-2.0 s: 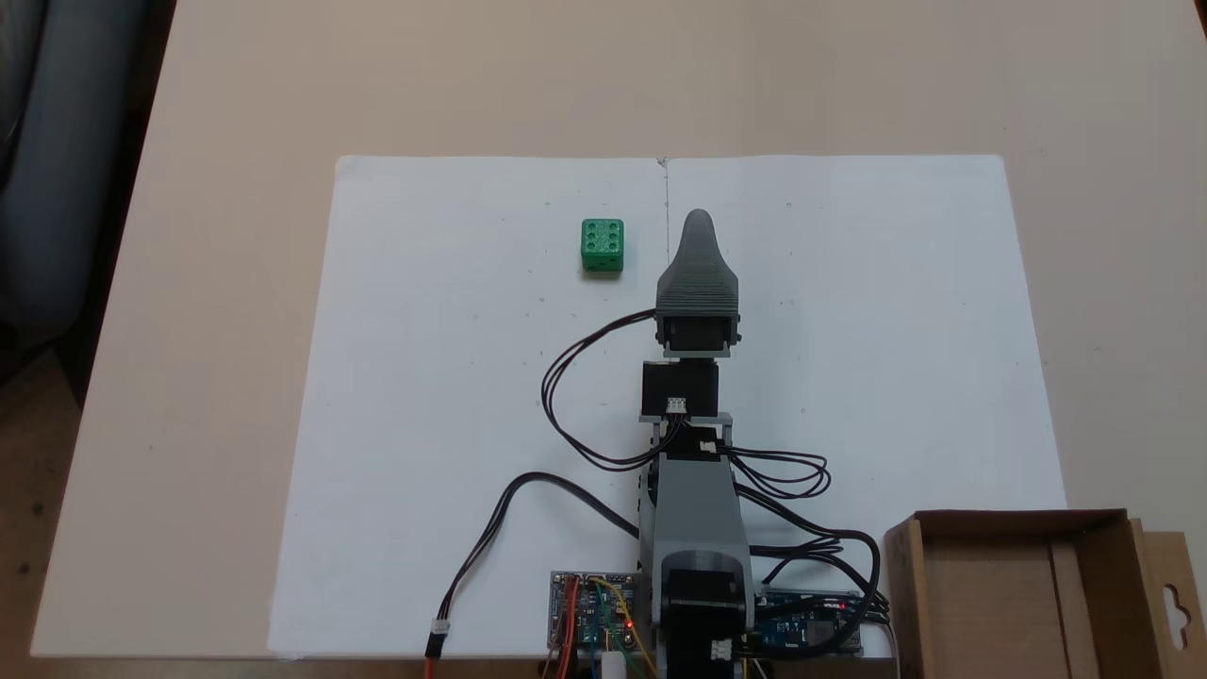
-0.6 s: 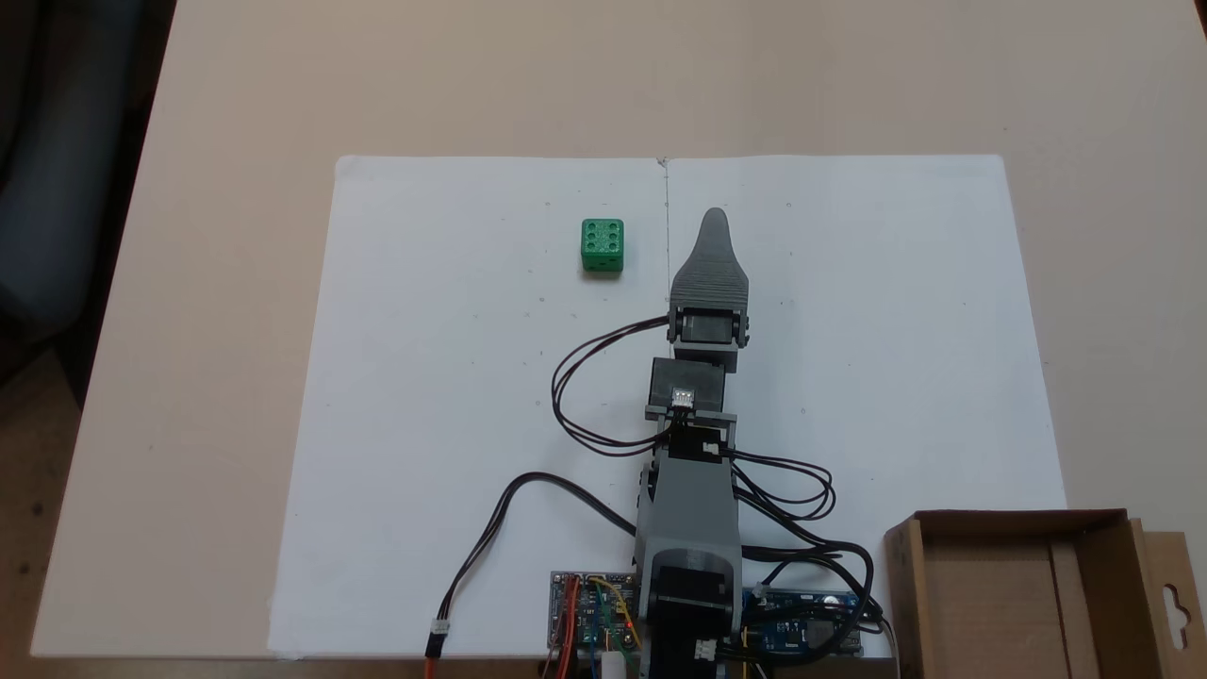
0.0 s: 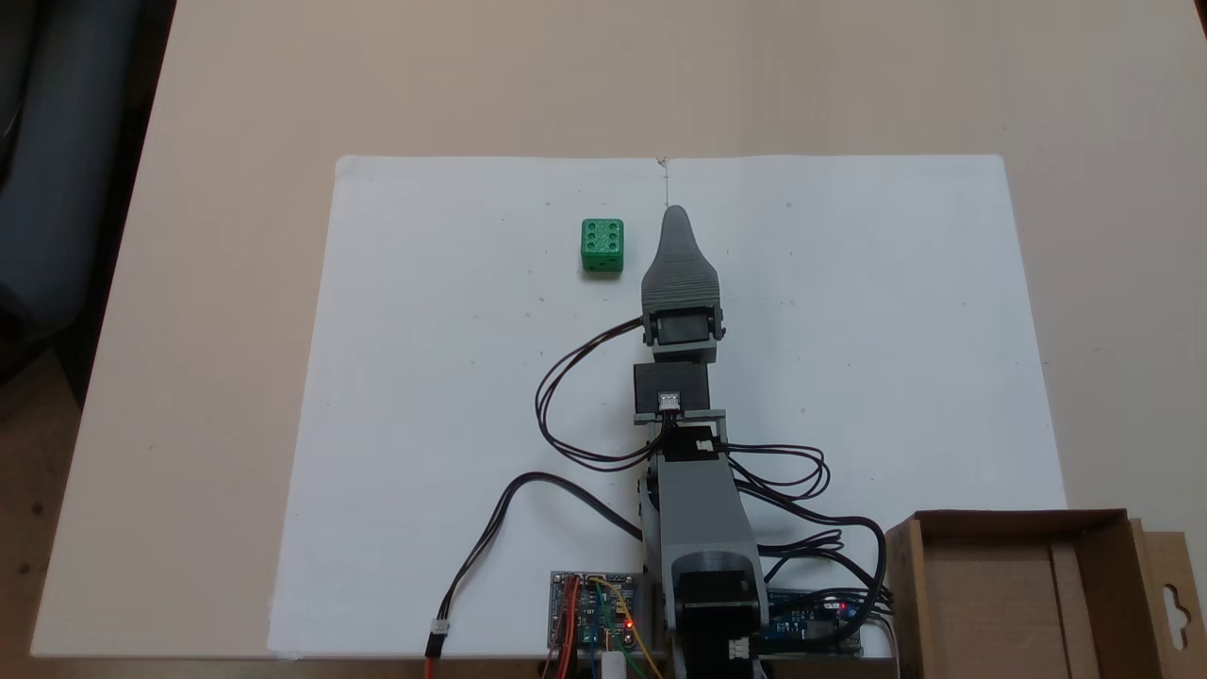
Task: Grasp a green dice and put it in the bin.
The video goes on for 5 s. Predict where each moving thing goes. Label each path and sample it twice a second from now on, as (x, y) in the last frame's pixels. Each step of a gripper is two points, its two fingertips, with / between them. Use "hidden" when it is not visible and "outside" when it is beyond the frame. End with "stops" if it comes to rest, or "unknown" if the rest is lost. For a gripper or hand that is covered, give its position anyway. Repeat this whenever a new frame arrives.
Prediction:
grey robot gripper: (675, 208)/(675, 221) (677, 209)/(677, 223) (724, 111)/(722, 124) (737, 58)/(736, 74) (692, 192)/(693, 207) (656, 226)/(658, 243) (641, 209)/(645, 232) (637, 200)/(643, 234) (622, 204)/(632, 247) (611, 204)/(622, 251) (609, 211)/(621, 258)

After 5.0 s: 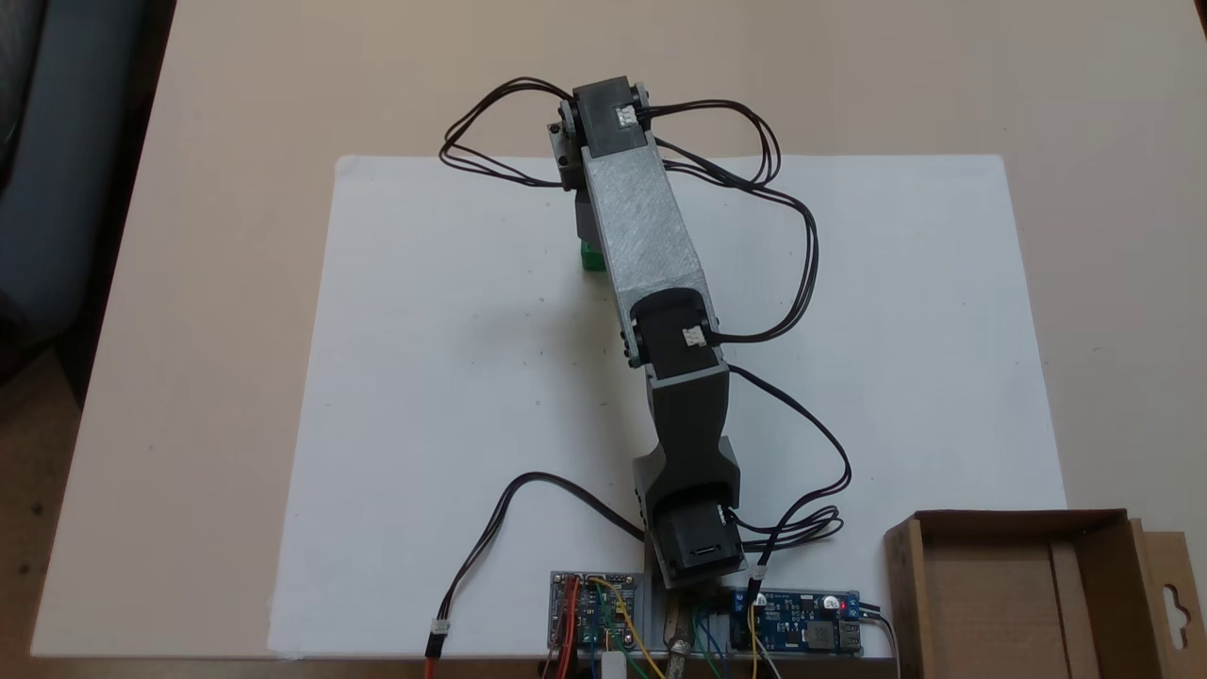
grey robot gripper: (609, 211)/(621, 258) (602, 218)/(615, 265) (598, 221)/(611, 268) (596, 221)/(610, 268) (597, 222)/(611, 269) (599, 224)/(612, 271) (601, 227)/(614, 273) (602, 232)/(615, 277) stops

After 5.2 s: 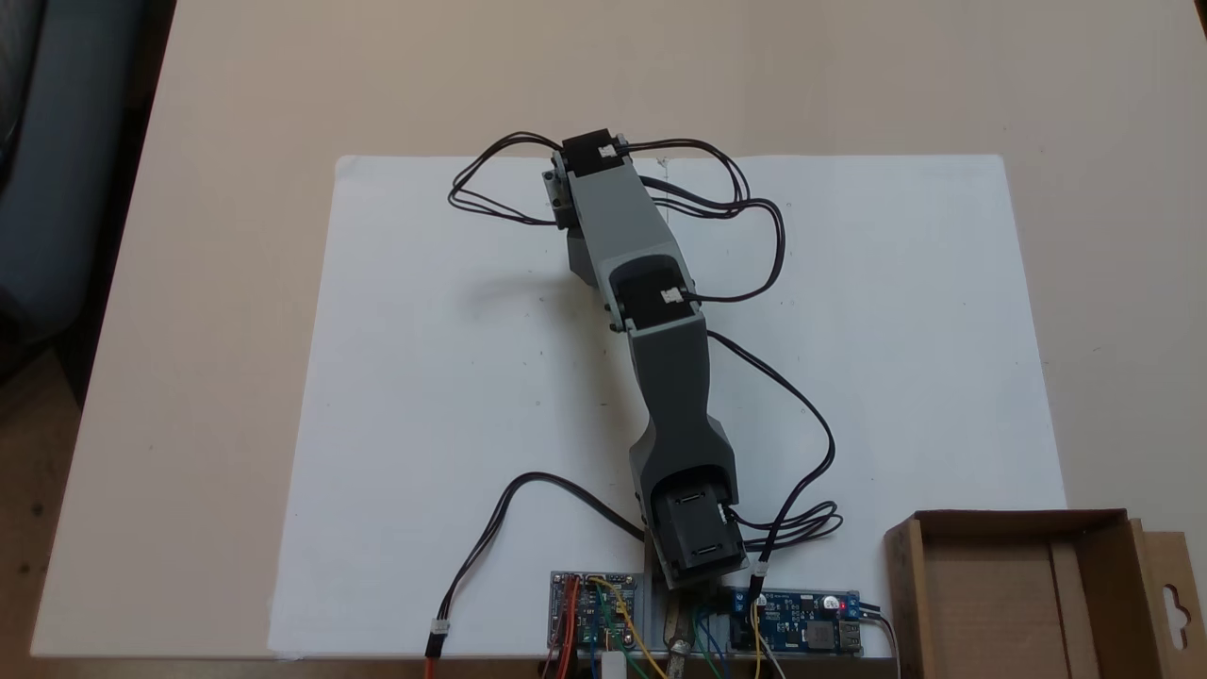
grey robot gripper: (600, 238)/(609, 274) (639, 228)/(645, 266) (766, 342)/(757, 365) (892, 456)/(869, 465) (1018, 570)/(981, 564) (1027, 575)/(983, 568) (1035, 580)/(986, 572) (1058, 550)/(1004, 546) (1115, 356)/(1064, 376) (967, 157)/(942, 182) (818, 27)/(811, 50)

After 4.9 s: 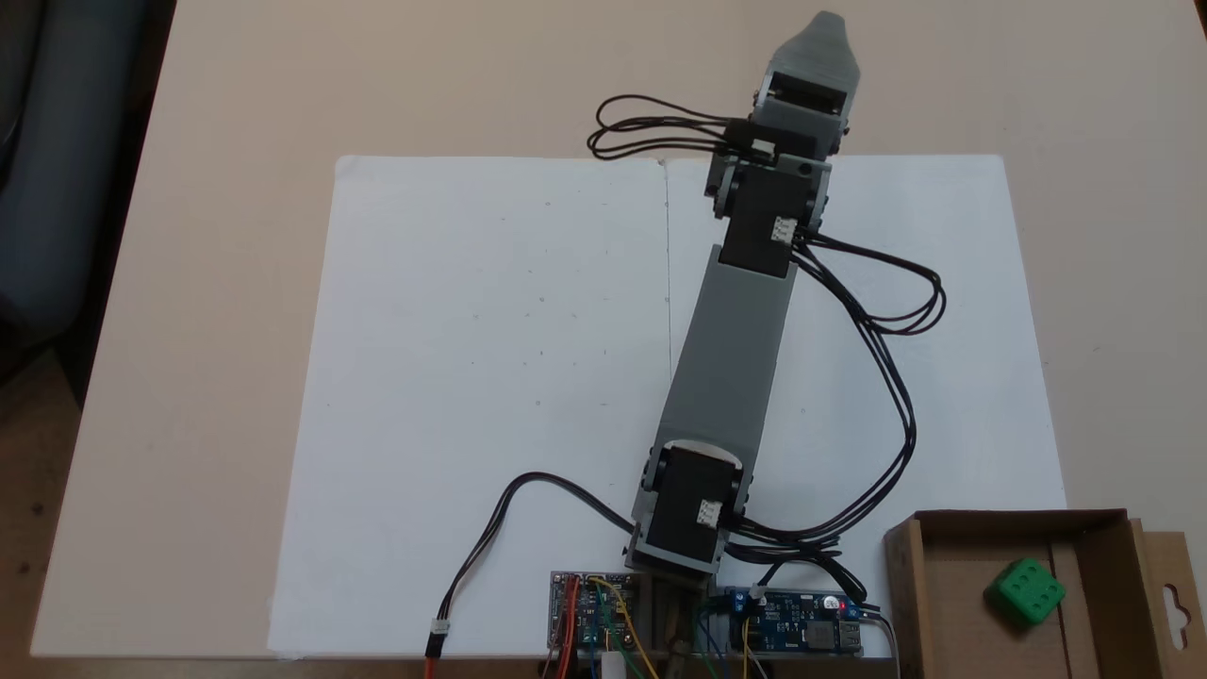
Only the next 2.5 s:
grey robot gripper: (832, 15)/(824, 40) (764, 75)/(760, 91) (730, 83)/(728, 98) (719, 131)/(718, 145) (708, 179)/(708, 192) (702, 208)/(702, 221)

